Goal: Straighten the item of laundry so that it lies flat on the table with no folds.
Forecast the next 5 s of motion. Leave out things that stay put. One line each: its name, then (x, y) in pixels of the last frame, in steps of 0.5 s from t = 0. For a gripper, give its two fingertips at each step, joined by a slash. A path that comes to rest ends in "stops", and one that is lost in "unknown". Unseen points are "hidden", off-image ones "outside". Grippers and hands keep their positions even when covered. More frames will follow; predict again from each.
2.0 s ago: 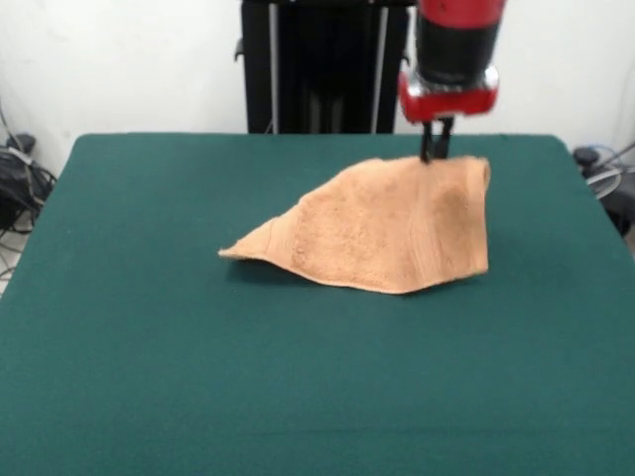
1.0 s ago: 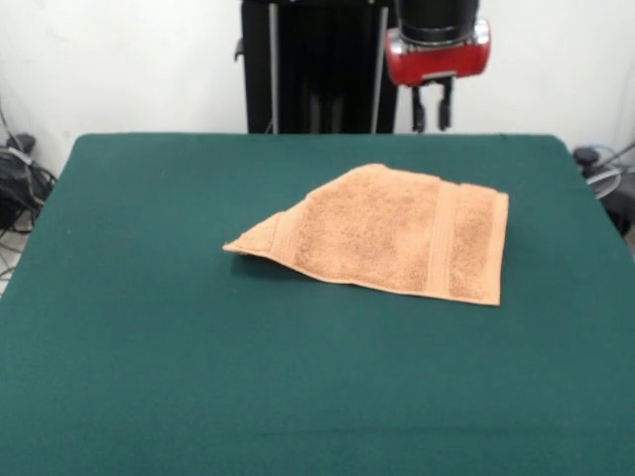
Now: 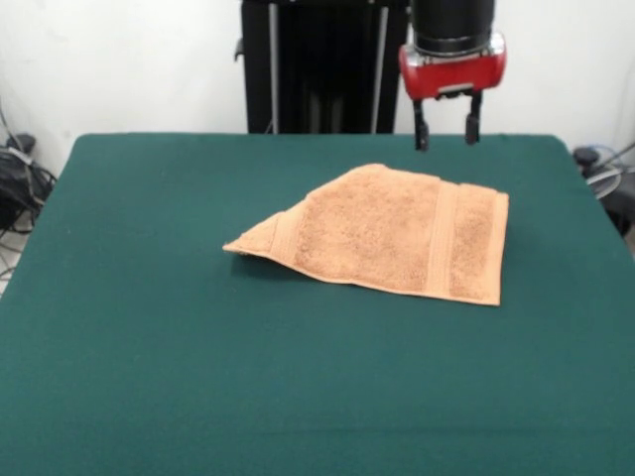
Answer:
gripper: (471, 142)/(435, 148) (463, 147)/(428, 153) (432, 142)/(397, 147) (411, 131)/(376, 135) (418, 138)/(385, 144) (422, 142)/(391, 149) (423, 143)/(394, 150) (424, 143)/(394, 150) (415, 138)/(384, 145) (399, 130)/(366, 135) (382, 130)/(350, 134)

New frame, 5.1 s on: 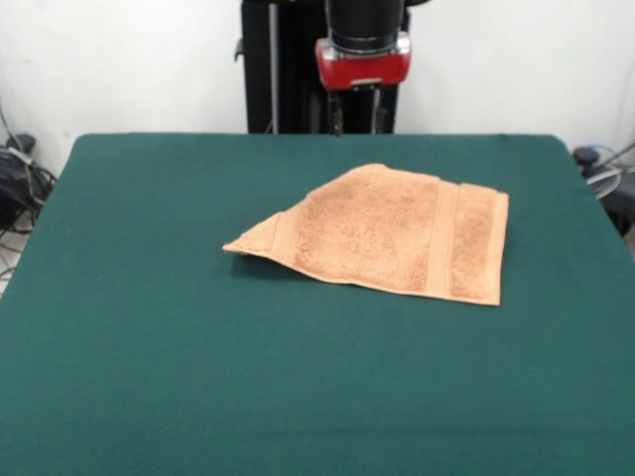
gripper: (380, 130)/(348, 134) (380, 137)/(348, 142) (383, 151)/(353, 156) (383, 152)/(352, 158) (388, 157)/(357, 163) (392, 174)/(361, 179) (397, 178)/(366, 183) (398, 178)/(368, 184) (394, 176)/(363, 182) (366, 156)/(333, 160) (364, 147)/(331, 150)

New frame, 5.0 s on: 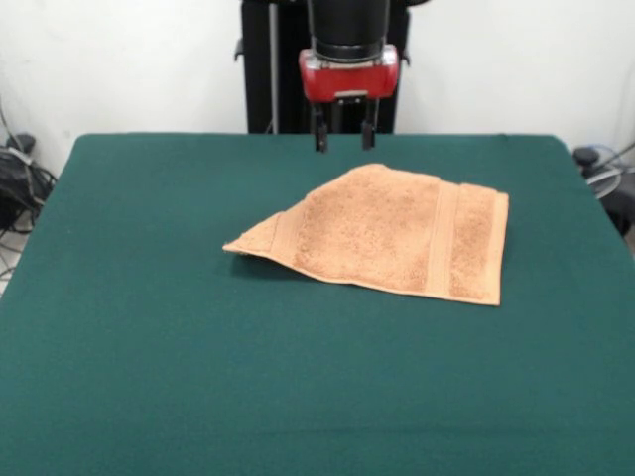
orange towel: (385, 233) (385, 233) (385, 233) (385, 233) (385, 233) (384, 233) (384, 234) (383, 233) (382, 232) (377, 224) (361, 208)
gripper: (367, 147)/(333, 150) (390, 147)/(357, 152) (395, 160)/(364, 165) (396, 166)/(366, 172) (397, 171)/(368, 177) (392, 181)/(363, 186) (395, 187)/(366, 192) (394, 188)/(369, 193) (385, 192)/(384, 192) (384, 183)/(382, 183) (351, 132)/(350, 132)

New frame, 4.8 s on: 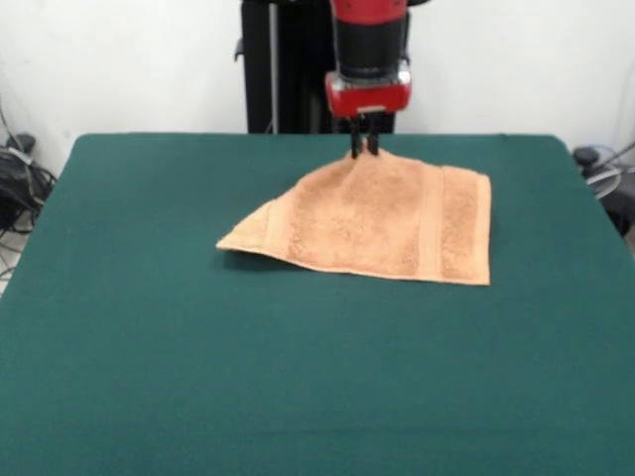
orange towel: (372, 216) (350, 199) (338, 190) stops
gripper: (371, 156)/(369, 157) (340, 119)/(339, 119) (347, 115)/(336, 116) (363, 115)/(332, 119) (370, 116)/(338, 120) (368, 97)/(336, 100) (368, 82)/(335, 85) (362, 96)/(329, 99) (357, 102)/(324, 106) (351, 99)/(318, 104) (338, 103)/(303, 107)

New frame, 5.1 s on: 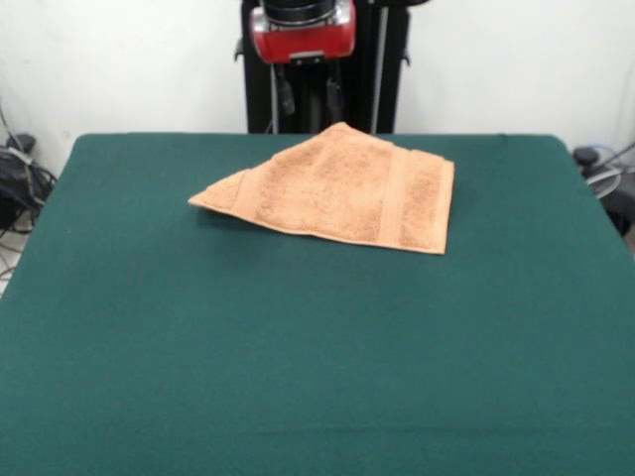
gripper: (335, 105)/(300, 110) (323, 116)/(288, 120) (324, 130)/(289, 135) (316, 142)/(280, 147) (310, 159)/(275, 164) (311, 170)/(277, 176) (318, 174)/(285, 180) (321, 176)/(289, 182) (324, 188)/(291, 195) (332, 202)/(299, 209) (334, 202)/(302, 209)

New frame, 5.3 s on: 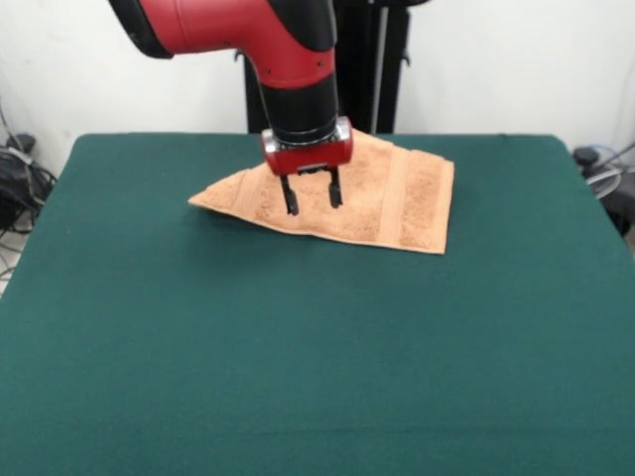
orange towel: (341, 191) (342, 192) (343, 192) (341, 192) (340, 191) (343, 186) (345, 180) (349, 178) (353, 180) (360, 183) (365, 183)
gripper: (337, 207)/(306, 214) (356, 219)/(326, 226) (355, 221)/(325, 228) (336, 225)/(330, 226) (333, 225)/(333, 225) (342, 204)/(342, 204) (349, 184)/(349, 184) (358, 184)/(358, 184) (378, 183)/(378, 183) (396, 182)/(396, 182) (411, 184)/(411, 184)

